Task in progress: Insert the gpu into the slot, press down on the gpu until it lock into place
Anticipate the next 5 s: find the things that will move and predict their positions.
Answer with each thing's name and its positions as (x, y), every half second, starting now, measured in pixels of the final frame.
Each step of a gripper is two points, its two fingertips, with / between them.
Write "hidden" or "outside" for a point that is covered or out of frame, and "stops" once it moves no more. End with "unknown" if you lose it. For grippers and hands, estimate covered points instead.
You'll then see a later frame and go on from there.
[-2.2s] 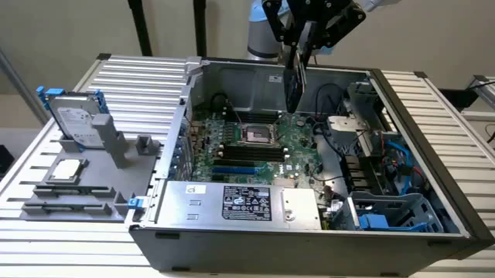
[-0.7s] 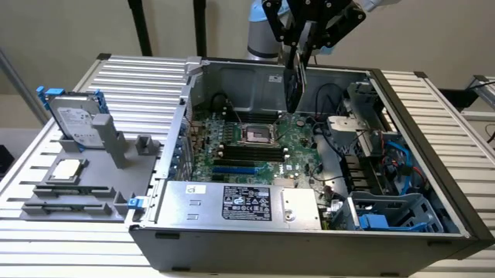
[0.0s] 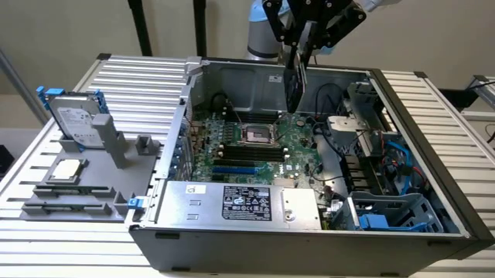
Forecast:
gripper: (299, 65)/(289, 64) (299, 65)/(289, 65) (298, 65)/(288, 65) (298, 65)/(288, 66) (297, 65)/(287, 66) (297, 66)/(288, 67) (299, 67)/(290, 69) (300, 67)/(292, 70) (301, 68)/(294, 72) (303, 69)/(296, 73) (303, 70)/(297, 74)

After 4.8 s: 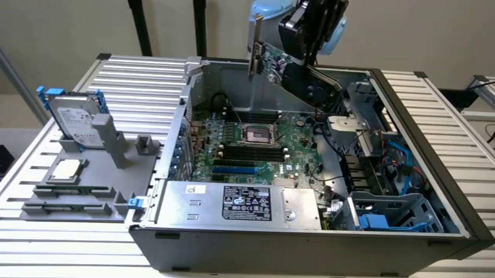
graphics card with black cooler: (294, 76) (293, 77) (292, 77) (290, 78) (289, 80) (287, 81) (286, 83) (283, 85) (279, 87) (277, 92) (273, 95)
gripper: (303, 69)/(297, 74) (303, 70)/(298, 75) (302, 72)/(298, 77) (300, 73)/(297, 78) (298, 73)/(296, 79) (296, 74)/(295, 80) (294, 74)/(293, 81) (291, 77)/(291, 84) (289, 81)/(288, 88) (287, 85)/(287, 92) (284, 88)/(284, 96)

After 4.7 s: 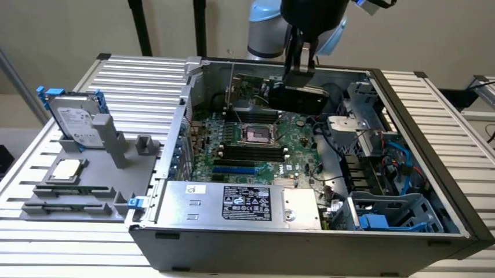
graphics card with black cooler: (276, 93) (271, 97) (266, 100) (261, 103) (256, 106) (253, 109) (250, 113) (248, 116) (246, 119) (244, 122) (243, 125)
gripper: (286, 86)/(286, 93) (281, 90)/(281, 97) (268, 92)/(268, 99) (264, 94)/(263, 101) (262, 96)/(262, 104) (262, 101)/(262, 108) (261, 105)/(261, 112) (258, 108)/(258, 115) (254, 111)/(254, 119) (252, 115)/(252, 122) (252, 117)/(252, 125)

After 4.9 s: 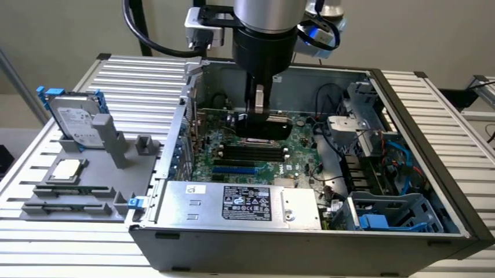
graphics card with black cooler: (244, 124) (242, 127) (241, 130) (239, 133) (238, 137) (237, 141) (237, 144) (236, 146) stops
gripper: (252, 117)/(252, 124) (251, 119)/(251, 127) (248, 122)/(248, 130) (247, 126)/(247, 134) (246, 130)/(246, 137) (245, 133)/(246, 141) (245, 137)/(245, 144) (244, 140)/(244, 147) stops

